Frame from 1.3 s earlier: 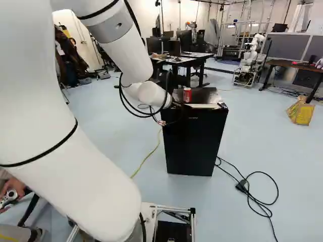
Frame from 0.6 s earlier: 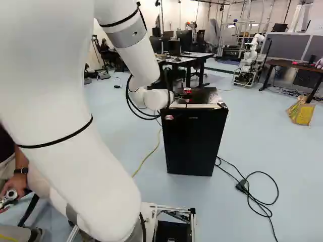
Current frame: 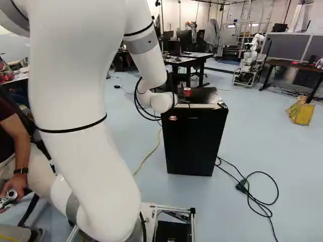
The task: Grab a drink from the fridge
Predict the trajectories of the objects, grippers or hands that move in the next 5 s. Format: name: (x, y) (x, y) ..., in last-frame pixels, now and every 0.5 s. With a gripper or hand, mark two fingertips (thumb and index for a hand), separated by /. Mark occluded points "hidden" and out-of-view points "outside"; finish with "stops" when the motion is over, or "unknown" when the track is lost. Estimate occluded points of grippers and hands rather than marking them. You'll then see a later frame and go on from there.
red soda can: (187, 95) (187, 95) (187, 95) (187, 95) (188, 95) (188, 93) (188, 89) (186, 90) (180, 92) (170, 97) (159, 105)
white game controller: (7, 199) (7, 199) (7, 199) (7, 199) (7, 199) (7, 199) (7, 200) (7, 206) hidden hidden hidden
robot gripper: (182, 95)/(195, 97) (182, 94)/(195, 96) (182, 93)/(195, 95) (183, 93)/(194, 95) (184, 93)/(193, 95) (184, 92)/(193, 93) (184, 89)/(193, 90) (182, 89)/(191, 91) (176, 92)/(185, 93) (166, 96)/(175, 98) (154, 104)/(164, 106)
human hand: (2, 196)/(16, 201) (2, 196)/(17, 201) (2, 196)/(17, 201) (2, 195)/(17, 201) (2, 195)/(17, 201) (2, 195)/(17, 201) (3, 196)/(17, 202) (9, 201)/(18, 204) outside outside outside

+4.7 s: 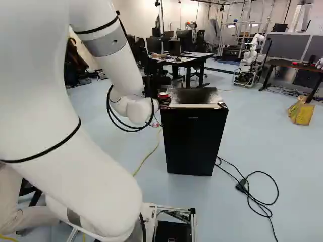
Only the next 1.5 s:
red soda can: (164, 100) (155, 108) (150, 114) (149, 116)
robot gripper: (159, 100)/(169, 101) (151, 108)/(161, 109) (146, 114)/(156, 115) (144, 116)/(155, 117)

